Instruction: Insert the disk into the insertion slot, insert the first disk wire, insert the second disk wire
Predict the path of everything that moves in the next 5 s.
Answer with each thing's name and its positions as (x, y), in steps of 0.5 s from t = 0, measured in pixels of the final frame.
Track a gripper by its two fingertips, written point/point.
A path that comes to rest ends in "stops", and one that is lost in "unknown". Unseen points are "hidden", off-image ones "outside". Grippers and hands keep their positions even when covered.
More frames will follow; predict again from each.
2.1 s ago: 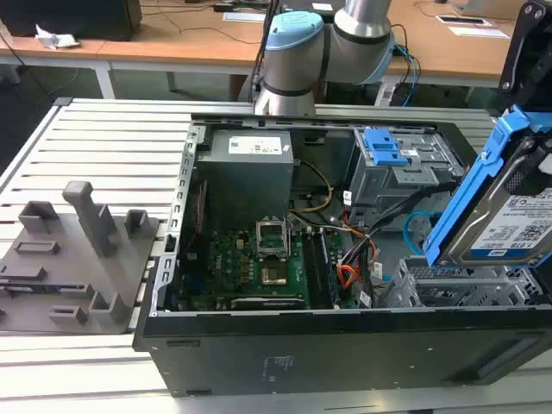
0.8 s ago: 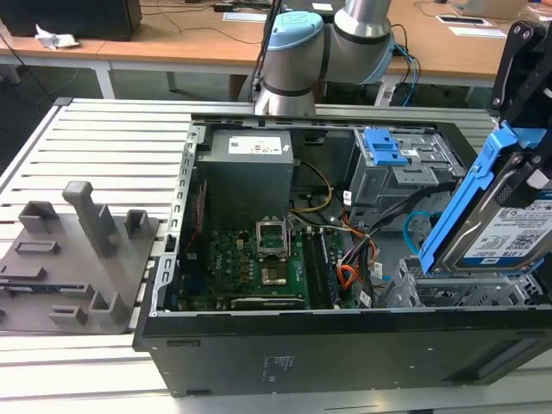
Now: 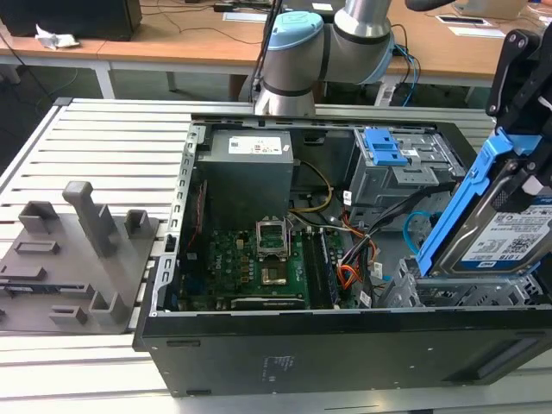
hard disk in blue caddy: (511, 210) (510, 211) (508, 213) (507, 215) (506, 217) (503, 220) (503, 223) (503, 224) (499, 225) (496, 225) (492, 225)
gripper: (487, 177)/(504, 202) (486, 180)/(502, 204) (484, 181)/(501, 206) (482, 185)/(498, 209) (481, 187)/(497, 211) (479, 189)/(495, 214) (476, 193)/(491, 218) (480, 194)/(496, 218) (476, 188)/(491, 211) (473, 185)/(487, 207) (468, 188)/(482, 210)

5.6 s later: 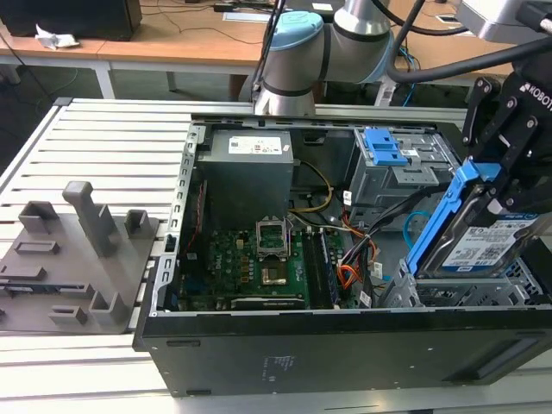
hard disk in blue caddy: (487, 226) (484, 230) (481, 233) (478, 237) (474, 241) (471, 245) (458, 263) (440, 292) stops
gripper: (463, 195)/(476, 217) (460, 201)/(472, 222) (458, 203)/(470, 225) (456, 207)/(468, 228) (452, 212)/(464, 233) (449, 217)/(460, 238) (448, 219)/(458, 241) (446, 216)/(460, 243) (448, 223)/(456, 238) (452, 230)/(452, 230) (453, 230)/(453, 231)

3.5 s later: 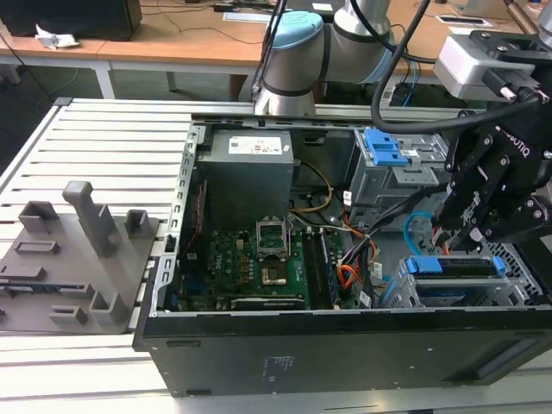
gripper: (446, 216)/(460, 243) (448, 223)/(456, 238) (452, 230)/(452, 230) (453, 230)/(453, 231) (470, 230)/(470, 230) (468, 235)/(468, 236) (467, 242)/(467, 243) (468, 244)/(468, 244) (468, 244)/(468, 244) (468, 244)/(468, 244) (465, 239)/(471, 250)

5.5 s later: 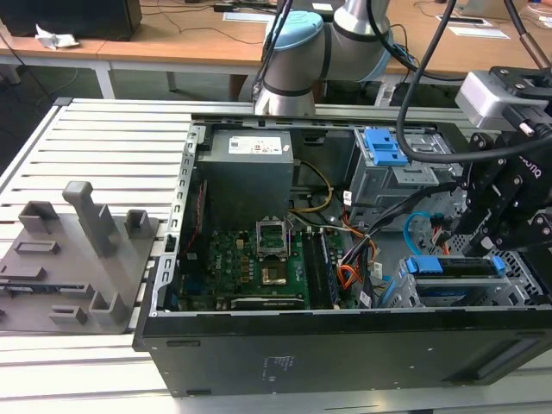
gripper: (461, 230)/(471, 250) (455, 219)/(465, 237) (449, 208)/(458, 226) (448, 207)/(457, 224) (446, 210)/(455, 227) (445, 213)/(454, 230) (446, 213)/(454, 229) (448, 219)/(450, 224) (448, 219)/(451, 224) (451, 220)/(454, 224) (454, 225)/(457, 230)

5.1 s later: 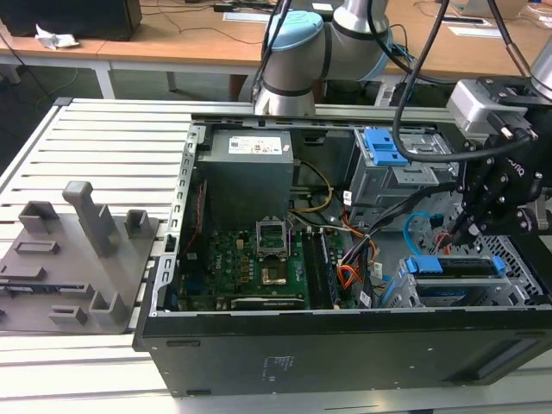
gripper: (456, 228)/(458, 233) (461, 237)/(463, 242) (463, 242)/(466, 247) (466, 247)/(469, 252) (467, 250)/(470, 255) (467, 252)/(470, 257) (469, 250)/(471, 255) (470, 248)/(472, 253) (468, 250)/(471, 255) stops

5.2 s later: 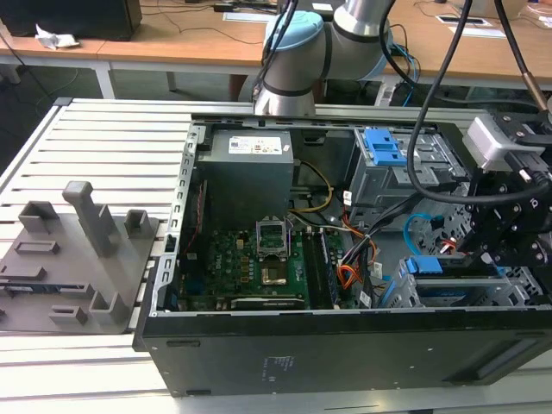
gripper: (467, 250)/(472, 261) (467, 246)/(475, 261) (481, 228)/(490, 244) (482, 227)/(491, 242) (484, 230)/(489, 239) (487, 234)/(487, 234) (484, 234)/(485, 234) (462, 234)/(462, 235) (457, 234)/(457, 235) stops

